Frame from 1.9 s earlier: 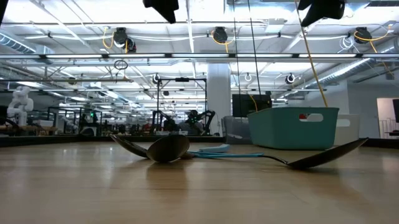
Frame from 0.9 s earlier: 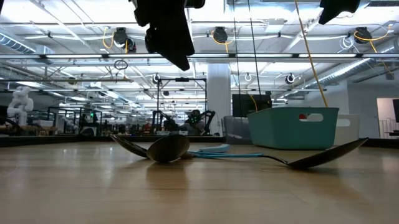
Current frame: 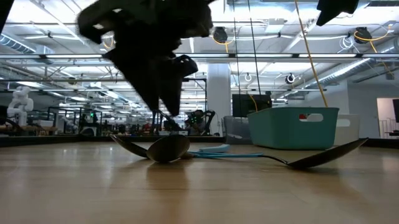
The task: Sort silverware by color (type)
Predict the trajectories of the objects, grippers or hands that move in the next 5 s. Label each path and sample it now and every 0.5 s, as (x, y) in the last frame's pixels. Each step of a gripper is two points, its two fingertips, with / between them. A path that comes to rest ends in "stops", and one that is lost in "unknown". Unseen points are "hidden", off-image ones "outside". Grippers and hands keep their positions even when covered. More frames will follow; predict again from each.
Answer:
dark metal serving spoon: (169, 149) (169, 149) (169, 149) (169, 149) (170, 148) (177, 128) (189, 81) (201, 33) (208, 5) hidden hidden
light blue utensil with wooden handle: (201, 151) (201, 151) (201, 151) (201, 151) (201, 151) (198, 151) (193, 151) (187, 151) (184, 151) stops
robot's left gripper: (176, 115)/(157, 110) (172, 120)/(139, 121) (180, 122)/(155, 121) (183, 124)/(163, 128) (182, 148)/(170, 157) (176, 148)/(174, 150) (207, 65)/(207, 65) outside outside outside outside
robot's right gripper: (319, 10)/(319, 24) (318, 12)/(318, 25) (317, 15)/(317, 27) (316, 16)/(316, 27) (315, 16)/(316, 27) (315, 16)/(316, 27) (315, 15)/(316, 27) (315, 15)/(316, 27) (309, 9)/(309, 22) outside/(297, 7) outside

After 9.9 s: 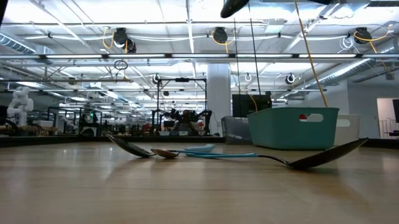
dark metal serving spoon: (243, 1) (246, 1) (274, 25) (284, 55) (287, 90) (284, 103) (282, 112) hidden hidden hidden hidden
robot's right gripper: outside outside (301, 9)/(301, 9) (300, 37)/(300, 37) (301, 76)/(301, 75) (296, 91)/(296, 91) (293, 101)/(293, 101) (296, 106)/(290, 102) (302, 108)/(294, 102) (312, 102)/(307, 99) (292, 60)/(301, 72)

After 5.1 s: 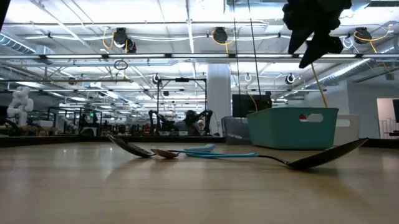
slotted spoon with blue handle: (162, 149) (162, 149) (162, 149) (162, 149) (162, 149) (162, 149) (162, 149) (162, 149) (164, 149) (176, 149) (178, 145)
robot's left gripper: outside outside (210, 11)/outside (250, 25)/(263, 4) (231, 73)/(237, 66) (200, 46)/(202, 39) (134, 60)/(136, 50) (107, 114)/(104, 111) (113, 127)/(112, 126) (112, 144)/(110, 143) (144, 99)/(143, 98)
robot's right gripper: (290, 53)/(300, 67) (288, 49)/(298, 61) (318, 29)/(320, 46) (347, 20)/(342, 40) (351, 18)/(346, 38) (347, 15)/(345, 36) (322, 8)/(323, 30) outside/(295, 16) (259, 4)/(264, 26) (249, 7)/(255, 28) (249, 11)/(254, 31)

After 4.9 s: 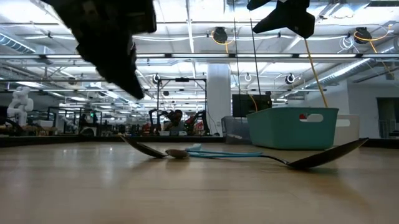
slotted spoon with blue handle: (182, 151) (160, 121) (171, 133) (175, 135) (177, 136) (177, 137) (178, 137) (179, 137) (180, 137) (181, 138) (187, 144)
robot's left gripper: (139, 100)/(138, 99) (117, 155)/(116, 155) (120, 154)/(118, 155) (123, 153)/(121, 154) (124, 152)/(123, 153) (126, 152)/(124, 152) (126, 152)/(124, 152) (126, 151)/(124, 152) (127, 151)/(125, 152) (133, 140)/(131, 140) (154, 115)/(150, 117)
robot's right gripper: (249, 9)/(255, 30) (248, 11)/(254, 31) (252, 26)/(254, 46) (249, 74)/(242, 84) (247, 102)/(235, 102) (241, 107)/(231, 106) (243, 115)/(231, 115) (242, 119)/(234, 118) (241, 119)/(236, 118) (241, 119)/(237, 119) (243, 120)/(242, 120)

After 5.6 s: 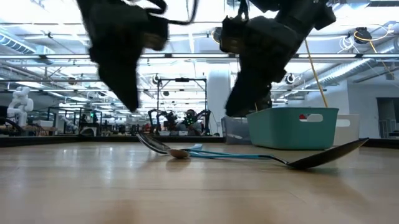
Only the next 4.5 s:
slotted spoon with blue handle: (195, 151) (195, 151) (198, 148) (205, 142) (212, 138) (214, 148) (214, 152) (214, 152) (211, 152) (206, 151)
light blue utensil with wooden handle: (185, 151) (185, 151) (188, 151) (197, 152) (205, 152) (208, 152) stops
robot's left gripper: (135, 113)/(136, 110) (78, 76)/(76, 67) (91, 71)/(92, 61) (102, 70)/(104, 61) (112, 68)/(115, 60) (122, 68)/(128, 61) (121, 75)/(127, 68) (113, 72)/(119, 64) stops
robot's right gripper: (229, 108)/(230, 114) (218, 141)/(219, 142) (220, 157)/(220, 156) (226, 151)/(226, 151) (237, 128)/(237, 128) (242, 120)/(242, 121) (226, 119)/(226, 120) (240, 149)/(238, 149) (243, 157)/(244, 156) (217, 140)/(218, 141)

